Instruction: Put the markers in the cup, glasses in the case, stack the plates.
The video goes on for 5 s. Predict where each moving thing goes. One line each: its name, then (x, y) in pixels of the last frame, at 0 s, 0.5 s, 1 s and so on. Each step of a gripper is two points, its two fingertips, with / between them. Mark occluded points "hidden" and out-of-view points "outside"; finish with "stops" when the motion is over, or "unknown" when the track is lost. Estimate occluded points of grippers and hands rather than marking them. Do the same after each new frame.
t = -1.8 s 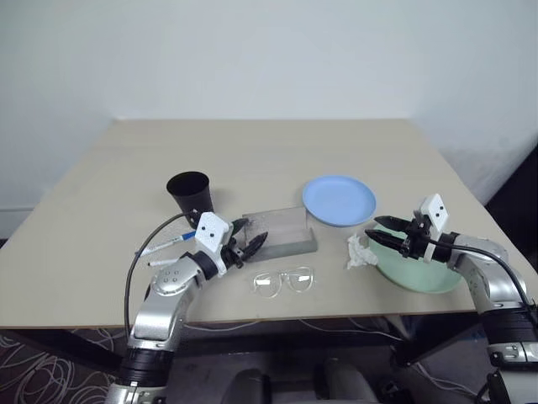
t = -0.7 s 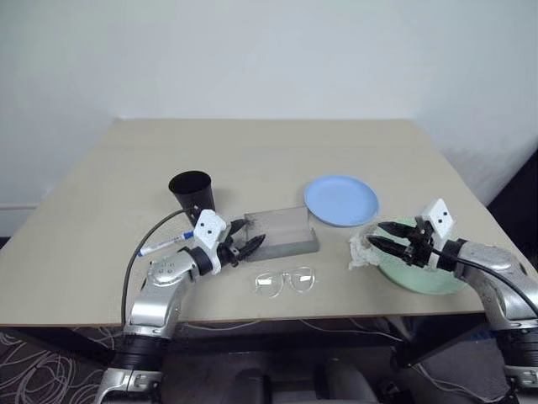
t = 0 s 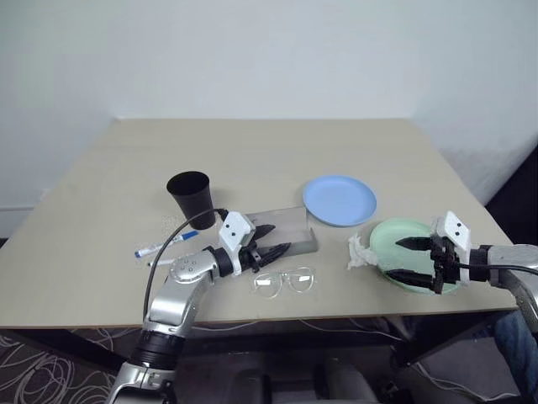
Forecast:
green plate: (416, 256) (416, 256) (416, 256) (422, 243) (419, 233) (434, 218) (382, 185) (346, 182) (340, 196) stops
left gripper: (276, 226)/(292, 244) (289, 230)/(304, 249) (302, 234)/(315, 255) (308, 238)/(321, 259) (307, 237)/(320, 258) (306, 237)/(319, 258) (300, 231)/(314, 252) (296, 229)/(310, 249) stops
right gripper: (395, 243)/(385, 273) (397, 249)/(385, 278) (398, 254)/(384, 283) (394, 255)/(390, 263) (397, 253)/(393, 258) (412, 236)/(409, 240) (368, 208)/(364, 212) (341, 191)/(336, 203) (354, 199)/(350, 220) (361, 216)/(357, 242) (358, 230)/(352, 250)

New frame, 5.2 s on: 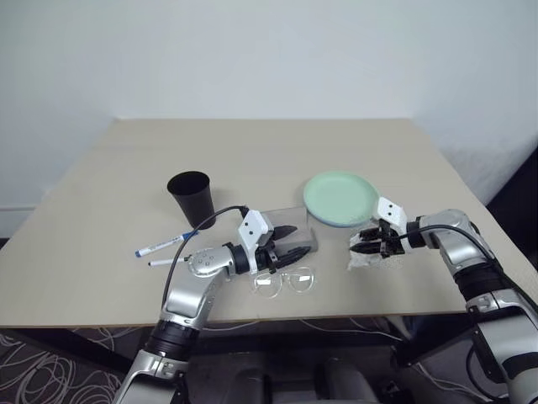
crumpled white tissue: (362, 252) (356, 223) (351, 212) (354, 210) stops
clear-framed glasses: (283, 281) (283, 281) (283, 281) (283, 281) (283, 281) (283, 281) (283, 281) (284, 281) (285, 280) (284, 273) (284, 240)
left gripper: (298, 228)/(311, 248) (297, 227)/(310, 247) (295, 225)/(309, 245) (291, 229)/(302, 250) (288, 240)/(292, 264) (294, 261)/(294, 286) (290, 263)/(289, 286) (288, 268)/(287, 282) (286, 272)/(286, 278) (284, 264)/(284, 268) (287, 232)/(287, 236)
right gripper: (358, 234)/(350, 248) (357, 205)/(351, 210) (352, 184)/(343, 197) (346, 196)/(339, 211) (337, 233)/(334, 249) (330, 243)/(326, 259) (330, 244)/(325, 260) (330, 242)/(326, 258) (331, 240)/(326, 256) (333, 238)/(328, 254) (335, 234)/(330, 249)

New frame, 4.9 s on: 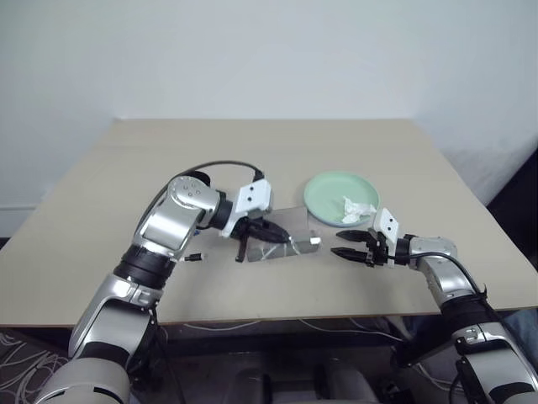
clear-framed glasses: (286, 245) (279, 221) (282, 231) (282, 239) (282, 237) (281, 241) (281, 241) (281, 244) hidden hidden hidden
gray glasses case: (279, 234) (279, 234) (280, 235) (281, 237) (282, 242) (282, 242) (282, 242) (282, 243) (283, 251) stops
left gripper: (289, 237)/(289, 241) (281, 213)/(280, 217) (286, 226)/(285, 231) (280, 238)/(279, 242) (283, 231)/(282, 252) (292, 202)/(293, 220) (277, 206)/(275, 210) (275, 211)/(274, 215) (274, 237)/(274, 240) (264, 243)/(264, 246) (236, 245)/(236, 252)

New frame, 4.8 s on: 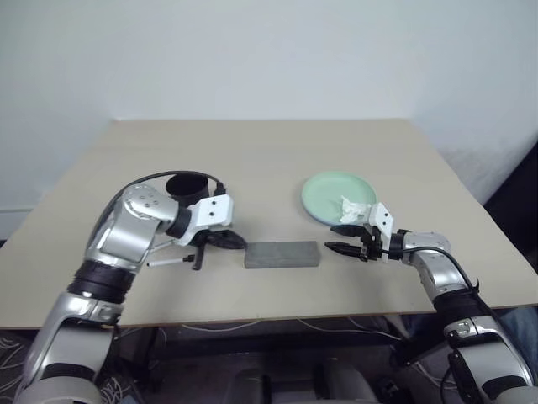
black-capped marker: (176, 260) (177, 260) (178, 259) (181, 260) (193, 262) (218, 250) (205, 178) hidden hidden hidden hidden
left gripper: (246, 243)/(246, 247) (221, 247)/(221, 261) (196, 252)/(196, 274) (183, 256)/(183, 282) (197, 258)/(196, 272) (224, 246)/(224, 251) (207, 174)/(210, 178) (198, 147)/(206, 152) (192, 148)/(208, 157) (187, 150)/(210, 162) (176, 167)/(199, 183)
right gripper: (330, 228)/(324, 244) (328, 229)/(323, 244) (327, 229)/(322, 245) (326, 229)/(320, 244) (326, 228)/(320, 243) (325, 227)/(320, 242) (325, 227)/(320, 242) (325, 222)/(320, 238) (324, 215)/(319, 231) (323, 208)/(318, 224) (322, 206)/(316, 221)

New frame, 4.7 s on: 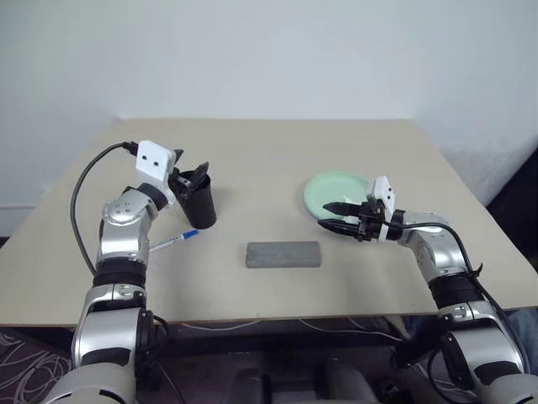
blue-capped marker: (166, 243) (166, 243) (166, 243) (167, 244) (168, 248) (181, 255) (224, 201) (212, 167) (185, 142) (195, 163) (201, 195)
left gripper: (183, 150)/(208, 162) (172, 178)/(192, 197) (160, 207)/(175, 231) (156, 230)/(167, 253) (165, 246)/(168, 253) (181, 254)/(182, 259) (222, 203)/(224, 208) (210, 170)/(214, 174) (184, 146)/(190, 148) (176, 141)/(194, 148) (176, 141)/(200, 150)
right gripper: (323, 207)/(317, 221) (322, 205)/(316, 220) (321, 203)/(315, 219) (321, 202)/(315, 218) (322, 202)/(316, 218) (322, 202)/(316, 218) (321, 200)/(316, 215) (320, 197)/(315, 213) stops

